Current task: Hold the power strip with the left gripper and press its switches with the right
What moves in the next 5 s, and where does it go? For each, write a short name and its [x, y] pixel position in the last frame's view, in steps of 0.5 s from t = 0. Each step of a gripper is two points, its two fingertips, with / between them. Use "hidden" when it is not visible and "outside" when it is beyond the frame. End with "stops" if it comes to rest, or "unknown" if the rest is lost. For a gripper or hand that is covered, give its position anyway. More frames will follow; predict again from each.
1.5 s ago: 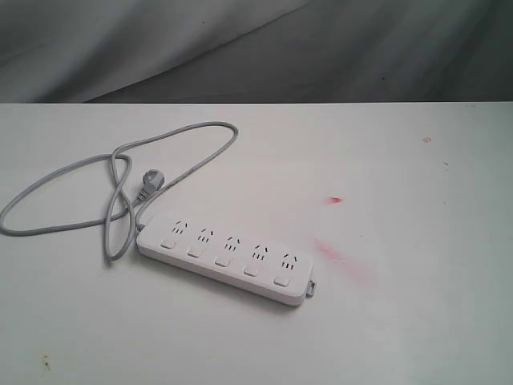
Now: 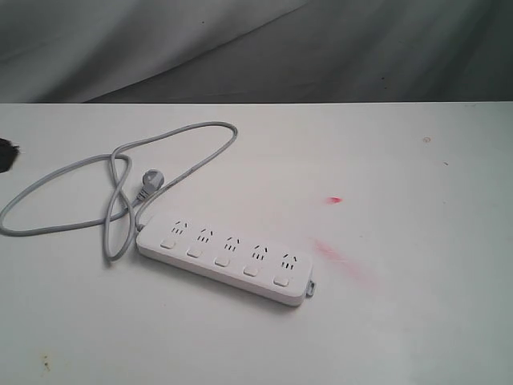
robot's left gripper: [9, 161]/[9, 161] [134, 158]/[134, 158] [143, 191]/[143, 195] [150, 178]/[141, 228] [148, 192]/[135, 245] [156, 200]/[143, 251] [159, 208]/[148, 258] [172, 209]/[161, 256] [163, 234]/[151, 277] stops

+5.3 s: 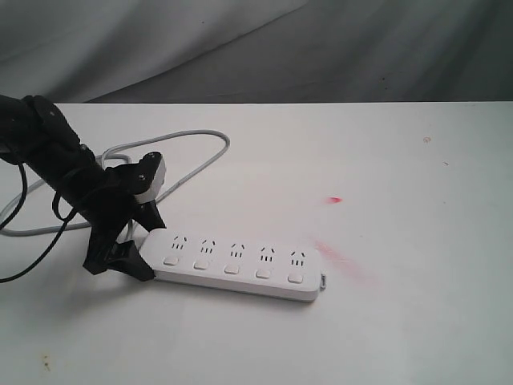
robot's right gripper: outside outside outside [349, 163]/[349, 163] [232, 197]/[232, 197] [164, 218]/[164, 218] [152, 224]/[171, 193] [163, 241]/[179, 205] [164, 236]/[181, 200] [162, 247]/[178, 211] [165, 258]/[179, 222]

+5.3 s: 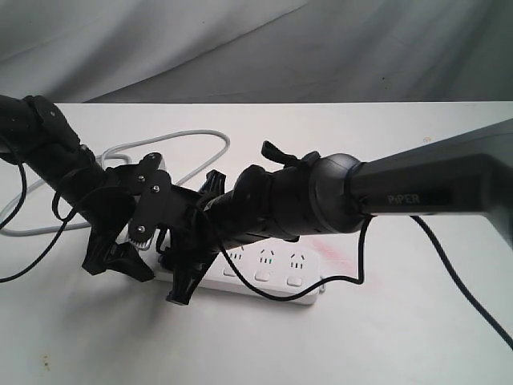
robot's right gripper: [165, 263]/[176, 226] [165, 264]/[175, 228] [156, 251]/[166, 213] [186, 249]/[195, 213] [193, 258]/[201, 222] [194, 260]/[202, 224] [197, 270]/[202, 233] [195, 261]/[201, 224] [227, 255]/[234, 217] [225, 263]/[233, 227] [226, 267]/[234, 231]

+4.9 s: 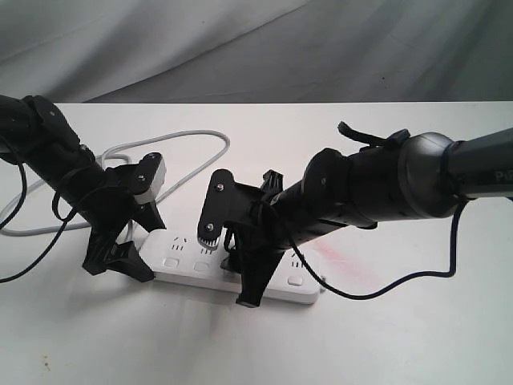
robot's right gripper: [225, 266]/[233, 230] [225, 272]/[233, 236] [222, 250]/[230, 212] [254, 265]/[262, 228] [256, 265]/[263, 228] [257, 270]/[264, 234] [257, 274]/[265, 238] [256, 275]/[264, 240] [259, 275]/[267, 239] [282, 264]/[289, 227] [286, 277]/[293, 240]

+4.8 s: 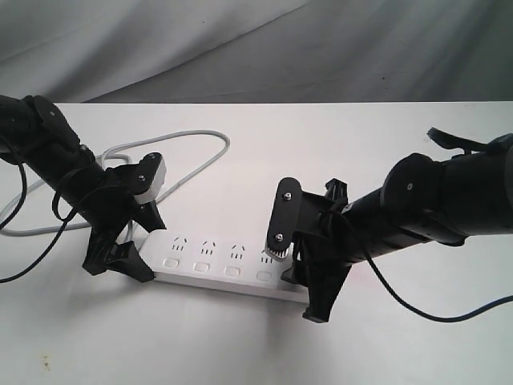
robot's right gripper: [285, 276]/[293, 239] [287, 278]/[293, 240] [289, 278]/[294, 241] [287, 225]/[296, 183] [337, 214]/[338, 210] [370, 234]/[370, 234] [380, 233]/[380, 233] outside outside outside outside

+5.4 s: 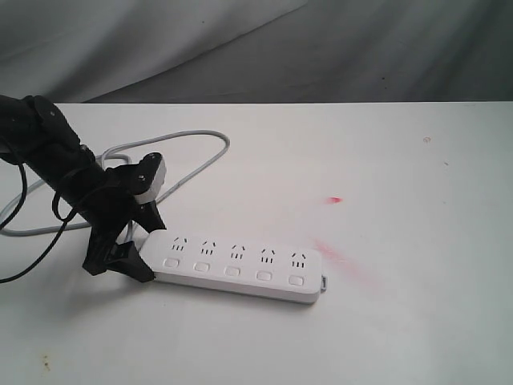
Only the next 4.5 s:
white power strip: [231, 265] [242, 260] [249, 260] stops
robot's left gripper: [163, 236]/[151, 278] [175, 230]/[168, 271] [178, 228]/[171, 272] [166, 232]/[176, 267] [124, 99]/[156, 126] outside outside outside outside outside

